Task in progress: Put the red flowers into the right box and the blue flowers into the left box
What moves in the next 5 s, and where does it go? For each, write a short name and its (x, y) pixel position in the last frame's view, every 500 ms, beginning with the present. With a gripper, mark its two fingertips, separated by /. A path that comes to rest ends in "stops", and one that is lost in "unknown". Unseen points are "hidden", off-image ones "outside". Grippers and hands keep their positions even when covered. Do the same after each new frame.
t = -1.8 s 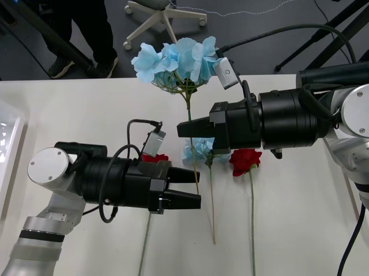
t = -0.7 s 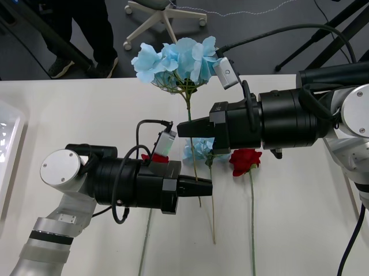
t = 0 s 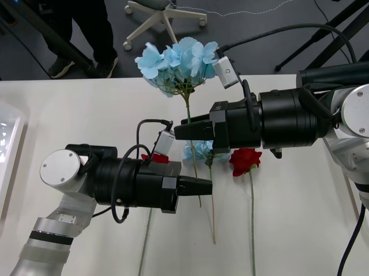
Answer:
blue flower: (185, 108) (176, 101) (97, 73) (18, 45) hidden hidden hidden (5, 130) (5, 130) hidden (5, 130)
robot's left gripper: (210, 188)/(210, 188) (201, 182)/(201, 181) (121, 157)/(121, 156) (9, 136)/(9, 136) outside outside outside outside (66, 156)/(33, 167) (141, 188)/(111, 179) (154, 196)/(124, 186)
robot's right gripper: (171, 129)/(176, 123) (166, 132)/(179, 119) (186, 140)/(198, 126) (246, 151)/(270, 146) (270, 157)/(302, 159) (269, 173)/(301, 174) (250, 183)/(281, 184) (238, 192)/(269, 194) (231, 195)/(261, 196) (234, 196)/(260, 197) (247, 195)/(248, 195)

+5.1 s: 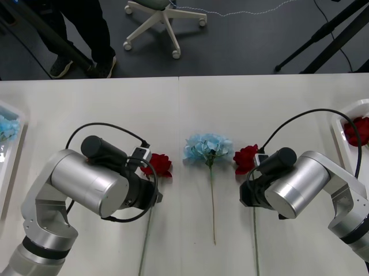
red rose: (253, 198) (264, 194) hidden hidden hidden hidden hidden hidden hidden hidden hidden
red rose: (152, 202) (152, 202) (152, 202) (152, 202) (156, 201) (163, 199) (161, 176) (165, 149) (173, 128) (175, 124) (176, 124)
robot's left gripper: (157, 198)/(128, 188) (167, 209)/(139, 198) (169, 207)/(141, 196) (160, 196)/(146, 191) (154, 192)/(153, 192) (164, 195)/(163, 195) (166, 161)/(166, 161) (175, 137)/(175, 137) (184, 113)/(184, 113) stops
robot's right gripper: (247, 195)/(248, 195) (258, 191)/(259, 192) (330, 156)/(331, 156) outside outside outside outside outside (349, 129)/(367, 119) (337, 135)/(333, 117) (310, 152)/(298, 131)

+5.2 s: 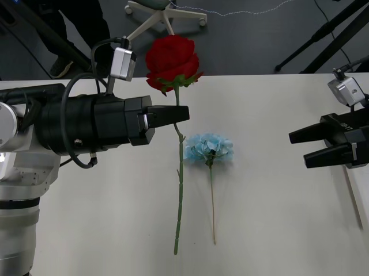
red rose: (176, 124) (177, 124) (178, 124) (178, 124) (178, 124) (178, 124) (178, 129) (183, 130) (192, 128) (282, 114) hidden
robot's left gripper: (187, 114)/(187, 114) (187, 114)/(187, 114) (188, 114)/(188, 114) (188, 114)/(188, 114) (188, 114)/(188, 114) (188, 114)/(188, 114) (188, 115)/(188, 114) (189, 118)/(188, 111) (189, 118)/(188, 112) (140, 114)/(139, 107) (75, 126)/(73, 121)
robot's right gripper: (300, 157)/(286, 137) (265, 161)/(252, 148) (226, 187)/(217, 176) (188, 202)/(188, 189) (168, 211)/(173, 199) (164, 213)/(167, 207) (165, 210)/(165, 210) (164, 210)/(165, 210) (187, 201)/(188, 200) (286, 166)/(286, 166) outside

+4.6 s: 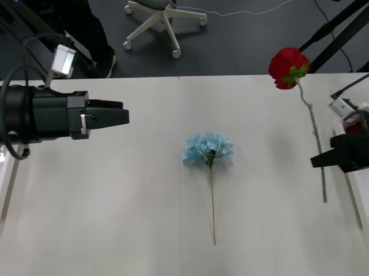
red rose: (304, 111) hidden hidden hidden hidden hidden (337, 174) (337, 174) hidden hidden (337, 174)
robot's left gripper: (127, 117)/(123, 108) (68, 129)/(67, 125) (42, 156)/(42, 128) (29, 157)/(33, 125) (16, 157)/(24, 120) (16, 140)/(23, 106) stops
robot's right gripper: (307, 161)/(308, 161) outside outside outside outside outside (365, 157)/outside (303, 161)/(328, 153) (257, 184)/(286, 177) (227, 183)/(259, 176) (213, 180)/(244, 173)

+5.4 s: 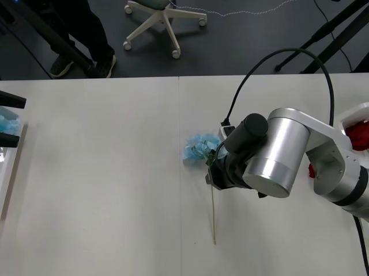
blue flower: (210, 175) (210, 175) (210, 175) (210, 175) (210, 175) (202, 161) (183, 128) (163, 102) (152, 89) (145, 83) (145, 83)
robot's left gripper: (16, 139)/(24, 105) (16, 139)/(24, 105) (16, 139)/(24, 105) (16, 139)/(24, 105) (16, 139)/(24, 105) (16, 139)/(24, 105) (16, 139)/(24, 105) (30, 142)/(37, 110) (45, 123)/(59, 128) (58, 127)/(82, 117) (97, 156)/(115, 138)
robot's right gripper: (205, 179)/(236, 173) (198, 181)/(229, 176) (194, 183)/(223, 178) (197, 184)/(218, 179) (208, 182)/(208, 182) (202, 172)/(202, 172) (189, 141)/(189, 141) (157, 122)/(157, 122) (145, 115)/(145, 115) (139, 112)/(139, 112) (139, 112)/(139, 112)

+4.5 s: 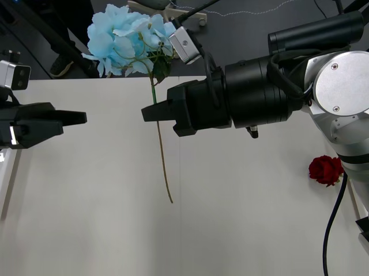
blue flower: (145, 83) (145, 83) (144, 83) (144, 83) (144, 83) (138, 81) (108, 72) (56, 65) (2, 60) hidden hidden
robot's left gripper: (58, 127)/(82, 117) (97, 156)/(115, 138) (142, 173)/(152, 153) (168, 178)/(174, 157) (172, 167)/(173, 164) (173, 165)/(173, 165) (156, 159)/(156, 158) (67, 139)/(67, 139) outside outside outside
robot's right gripper: (139, 112)/(139, 112) (139, 112)/(139, 112) (138, 112)/(138, 112) (137, 113)/(138, 112) (137, 113)/(137, 113) (137, 112)/(138, 112) (126, 118)/(145, 107) (129, 115)/(150, 102) (196, 127)/(203, 107) (264, 146)/(258, 114) (290, 154)/(279, 114)

